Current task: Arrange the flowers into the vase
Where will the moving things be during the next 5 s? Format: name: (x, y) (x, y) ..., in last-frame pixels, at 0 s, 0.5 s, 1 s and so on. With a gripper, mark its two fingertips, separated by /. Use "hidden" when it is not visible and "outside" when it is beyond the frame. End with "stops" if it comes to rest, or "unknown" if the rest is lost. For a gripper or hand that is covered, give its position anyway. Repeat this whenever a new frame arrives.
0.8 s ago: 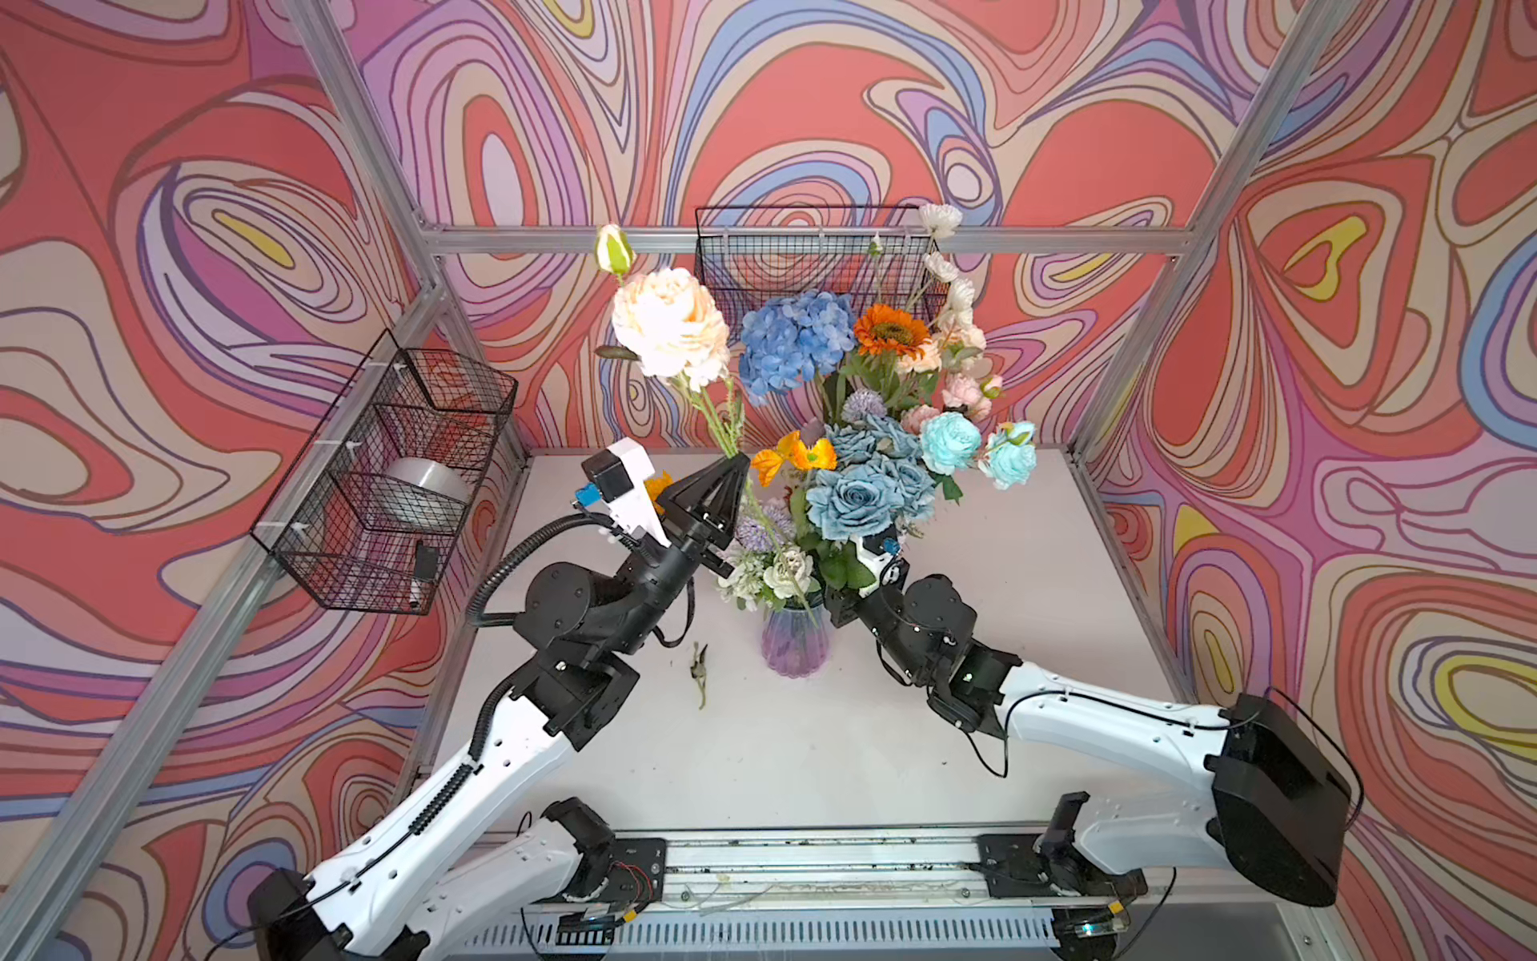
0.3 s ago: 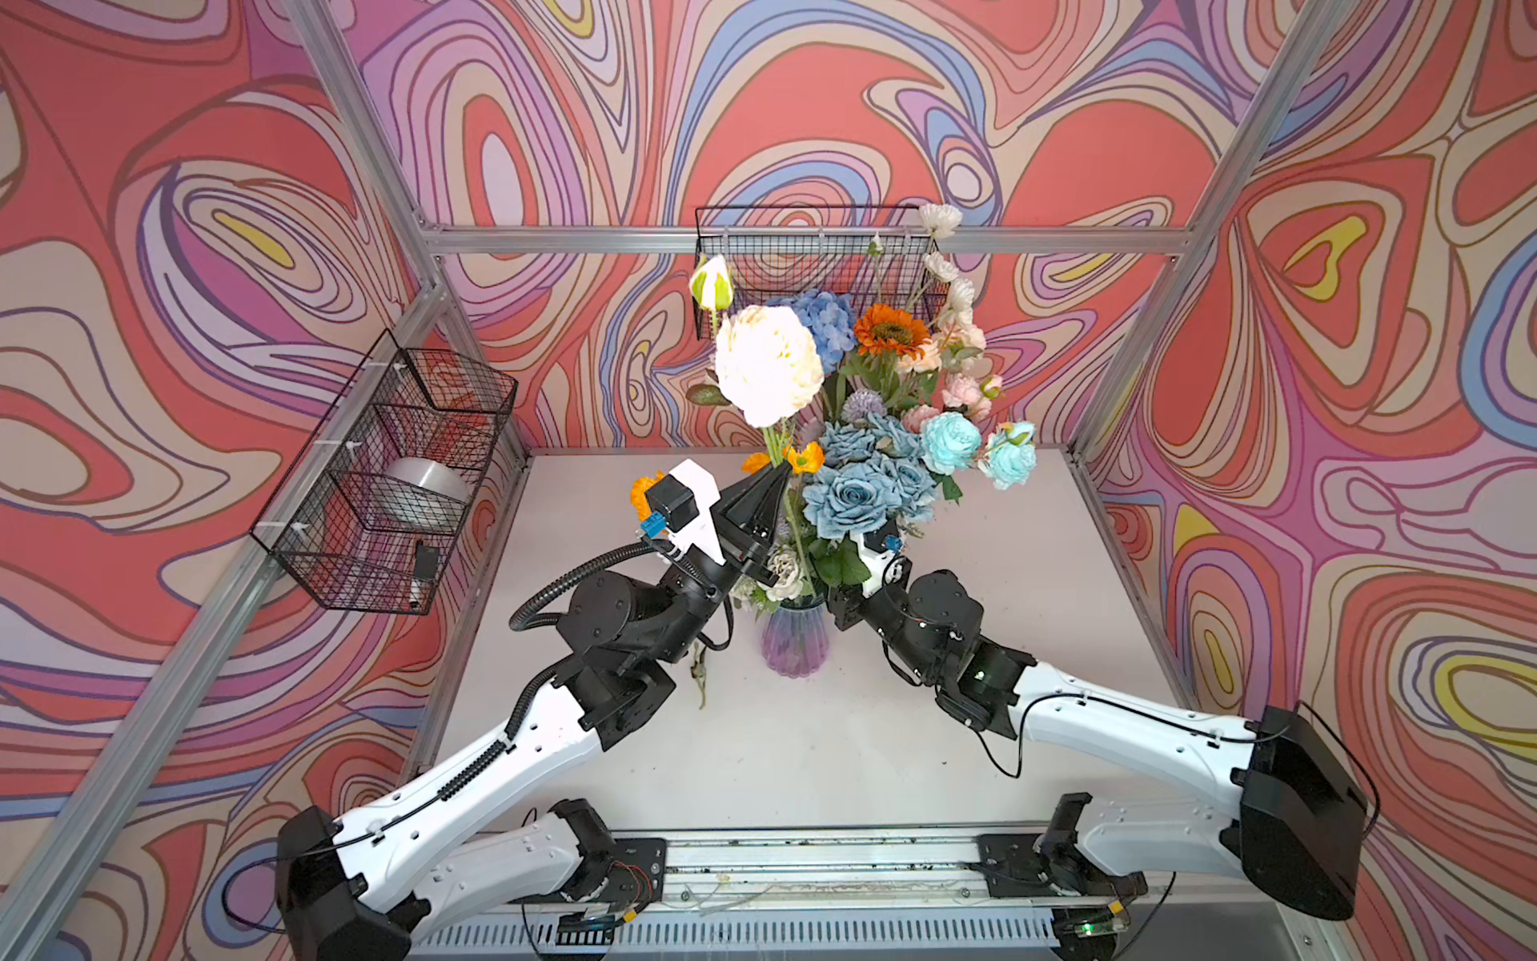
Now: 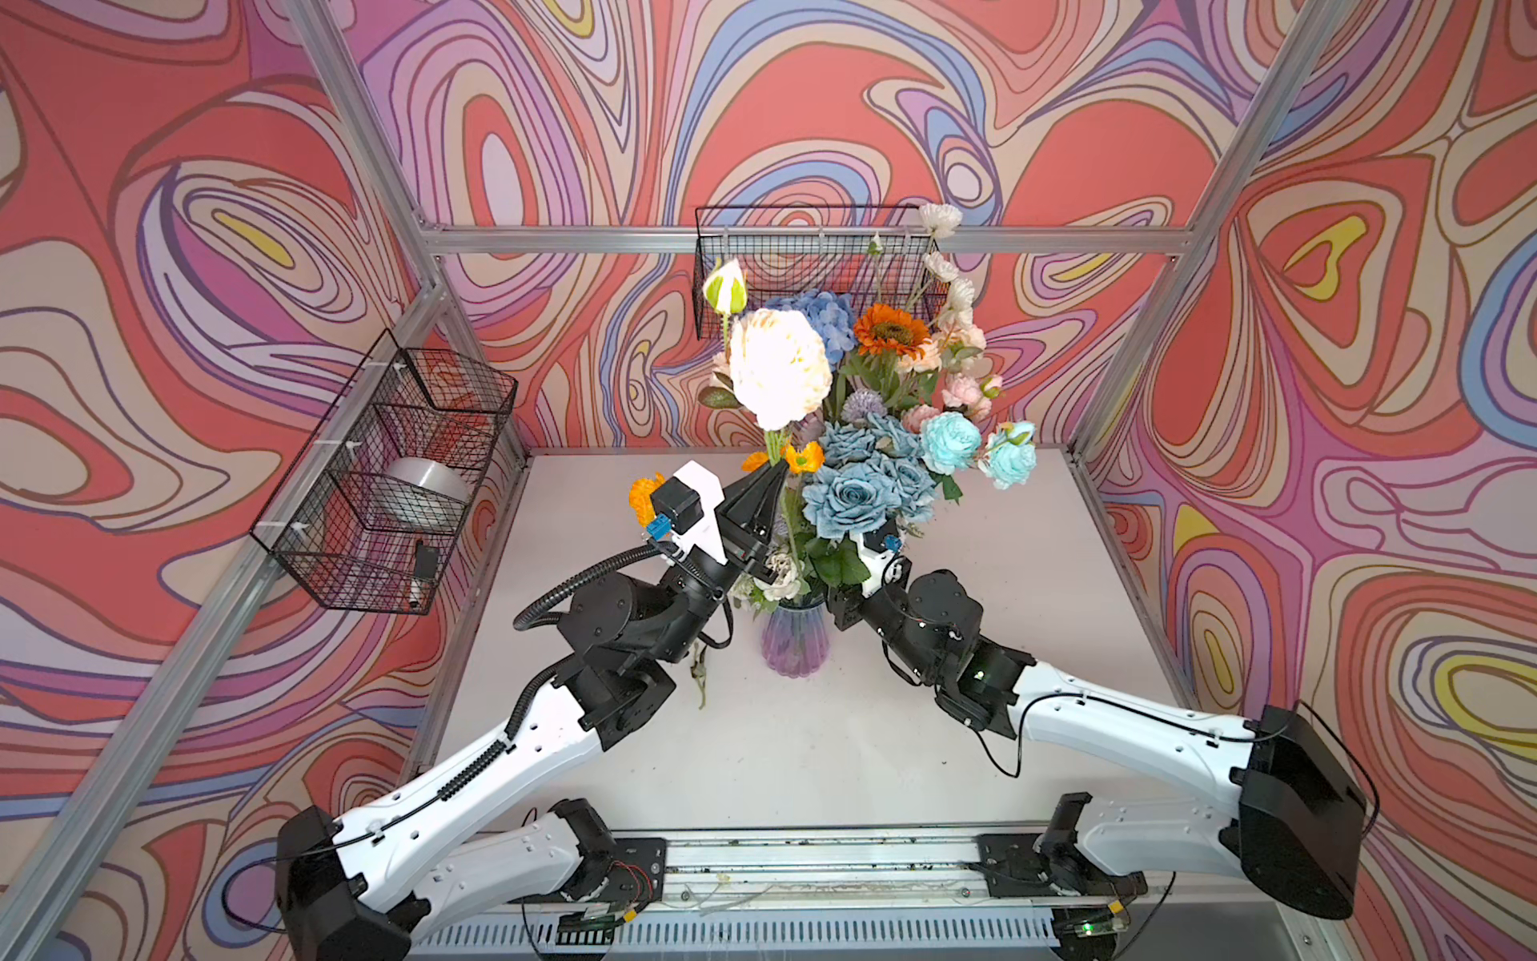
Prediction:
peach peony stem: (771, 387) (832, 445) (851, 476) (828, 544) (805, 589) (783, 601) (766, 601) (746, 580) (650, 514) (629, 500) (629, 500)
purple glass vase: (795, 634) (795, 634) (795, 634) (795, 634) (795, 634) (795, 634) (795, 634) (781, 621) (733, 586) (721, 577) (721, 577)
dusty blue rose bunch: (862, 493) (867, 497) (869, 500) (874, 503) (877, 509) (877, 514) (865, 505) (858, 500) (783, 495) (759, 490) (759, 490)
yellow-orange poppy stem: (733, 488) (726, 492) (727, 479) (734, 480) (737, 480) (737, 485) (733, 485) (723, 465) (680, 421) (668, 411) (668, 411)
lilac and white flower sprig: (771, 553) (757, 548) (752, 541) (753, 537) (754, 536) (754, 536) (752, 536) (745, 518) (704, 474) (689, 464) (689, 464)
robot's left gripper: (783, 461)/(786, 463) (807, 513)/(810, 515) (821, 542)/(824, 544) (810, 548)/(824, 556) (784, 539)/(826, 563) (754, 579)/(812, 613) (718, 620)/(779, 651) (649, 645)/(715, 647) (598, 641)/(655, 616) (572, 635)/(629, 605) (564, 612)/(627, 594)
robot's right gripper: (809, 552)/(837, 538) (806, 555)/(833, 540) (808, 556)/(835, 542) (804, 578)/(855, 548) (818, 616)/(867, 578) (812, 659)/(853, 618) (780, 633)/(825, 597) (767, 614)/(808, 586) (716, 588)/(755, 561) (724, 600)/(770, 567) (850, 565)/(907, 551)

